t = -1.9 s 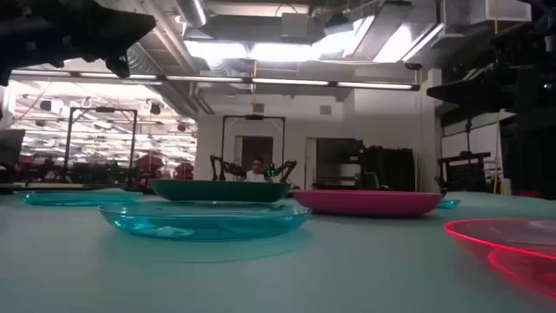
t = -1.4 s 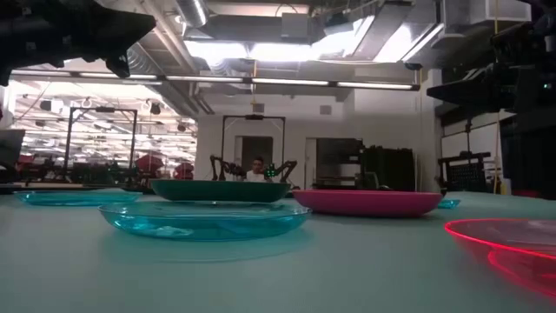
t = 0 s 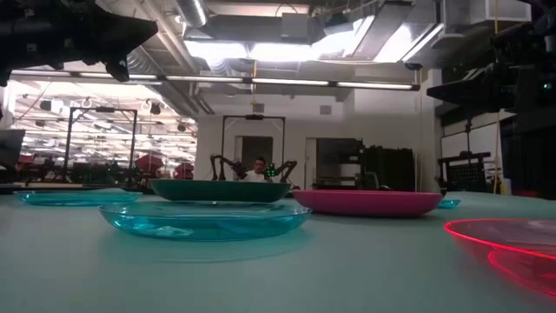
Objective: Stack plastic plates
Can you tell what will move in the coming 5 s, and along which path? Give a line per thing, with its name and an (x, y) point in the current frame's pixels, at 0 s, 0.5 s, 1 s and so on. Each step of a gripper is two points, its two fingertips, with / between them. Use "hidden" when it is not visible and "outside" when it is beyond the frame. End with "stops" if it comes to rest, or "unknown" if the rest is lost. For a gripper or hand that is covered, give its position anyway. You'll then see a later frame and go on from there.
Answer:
opaque pink plate: (367, 203) (367, 203) (367, 203) (367, 203) (367, 203) (367, 203) (369, 202) (373, 200) (404, 171) (368, 67) (279, 103)
robot's left gripper: (157, 25)/(157, 25) outside outside (286, 64)/(295, 47) (285, 158)/(301, 144) (299, 198)/(317, 184) (301, 211)/(317, 199) (307, 208)/(312, 204) (319, 197)/(320, 196) (308, 100)/(308, 99) (227, 116)/(228, 115)

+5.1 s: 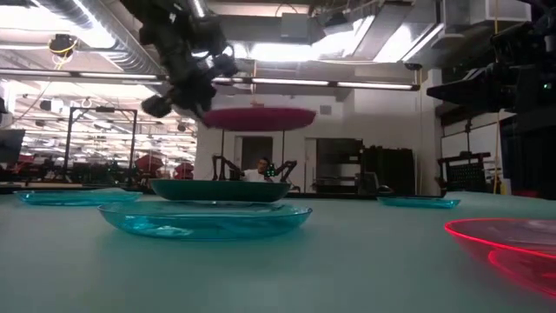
opaque pink plate: (259, 118) (245, 141) (232, 164) (223, 177) hidden hidden hidden hidden hidden hidden hidden
robot's left gripper: (211, 126)/(212, 126) (185, 145)/(185, 145) (183, 169)/(184, 169) (178, 177)/(182, 177) (176, 178)/(184, 177) (185, 142)/(192, 139) (139, 91)/(143, 85) (105, 87)/(103, 80) outside outside outside

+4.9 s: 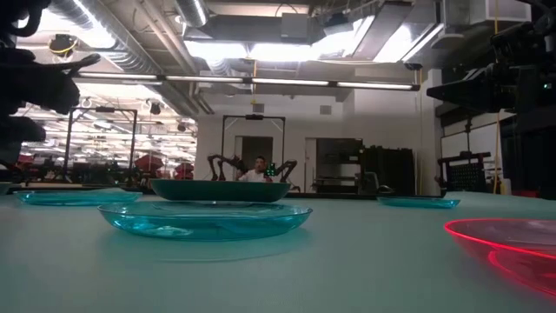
dark grey-green plate: (2, 188) (2, 156) (2, 124) (27, 35) (144, 16) (228, 93) (228, 128) (222, 161) (219, 179) stops
robot's left gripper: outside outside outside (16, 86)/(15, 86) (162, 72)/(162, 71) (198, 108)/(198, 108) (190, 135)/(190, 135) (182, 172)/(183, 172) (180, 175)/(183, 174) (179, 172)/(184, 171) (191, 139)/(195, 137)

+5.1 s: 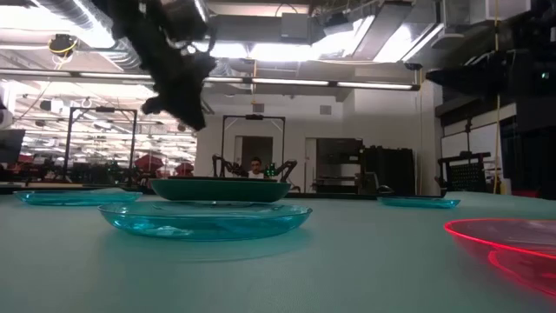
small translucent blue plate: (419, 203) (419, 203) (419, 203) (419, 203) (419, 203) (419, 203) (417, 202) (413, 202) (411, 202) (397, 194) (357, 161)
robot's left gripper: (201, 129)/(205, 127) (243, 81)/(246, 76) (247, 74)/(250, 68) (249, 71)/(252, 66) (249, 71)/(252, 66) (249, 71)/(252, 66) (249, 71)/(252, 66) (249, 71)/(252, 66) (249, 71)/(252, 66) (249, 71)/(252, 66) (242, 59)/(244, 53)
robot's right gripper: (430, 75)/(428, 76) (413, 71)/(413, 72) (403, 119)/(401, 115) (404, 170)/(402, 167) (410, 187)/(405, 183) (418, 205)/(413, 200) (420, 209)/(415, 203) (419, 207)/(417, 205) (418, 206)/(418, 206) (410, 200)/(410, 200) (362, 154)/(362, 154)

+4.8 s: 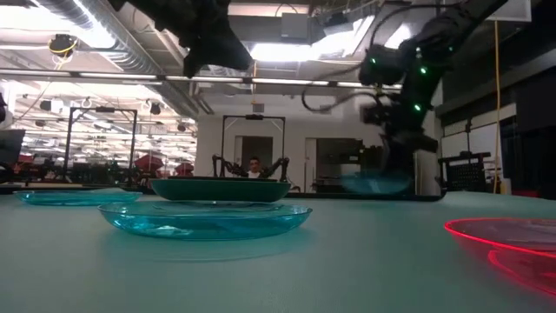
small translucent blue plate: (375, 183) (329, 130) (274, 95) (238, 110) (226, 151) (223, 167) (223, 172) (225, 174) (226, 177) hidden hidden
robot's left gripper: (248, 67)/(251, 61) (223, 43)/(224, 37) (200, 15)/(199, 7) (190, 1)/outside outside outside outside outside outside outside (193, 9)/(192, 0)
robot's right gripper: (383, 176)/(383, 176) (337, 123)/(337, 123) (290, 72)/(290, 72) (249, 108)/(249, 108) (245, 149)/(245, 149) (243, 165)/(243, 165) (244, 166)/(244, 165) (244, 167)/(243, 165) (247, 169)/(245, 167) (247, 168)/(246, 167) (260, 175)/(258, 173)

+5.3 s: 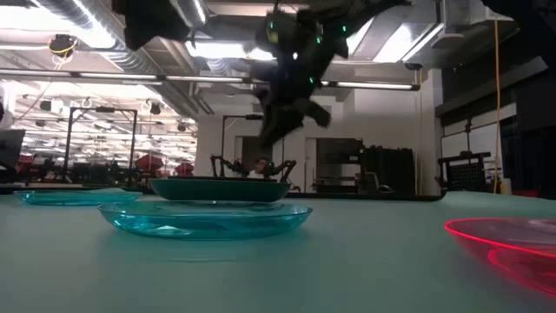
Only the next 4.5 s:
translucent blue plate: (78, 197) (78, 197) (78, 197) (78, 197) (78, 197) (78, 197) (79, 197) (83, 194) (88, 188) (85, 197)
robot's left gripper: (188, 40)/(189, 34) (158, 89)/(161, 86) (132, 109)/(134, 108) (131, 129)/(132, 128) (124, 160)/(123, 159) (113, 172)/(112, 172) (106, 183)/(105, 183) (98, 193)/(96, 194) (96, 195)/(94, 196) (100, 190)/(99, 190)
robot's right gripper: (261, 148)/(259, 147) (281, 68)/(279, 67) (319, 11)/(315, 11) (378, 21)/(372, 22) (409, 28)/(402, 29) (399, 27)/(391, 28) (395, 23)/(388, 24) stops

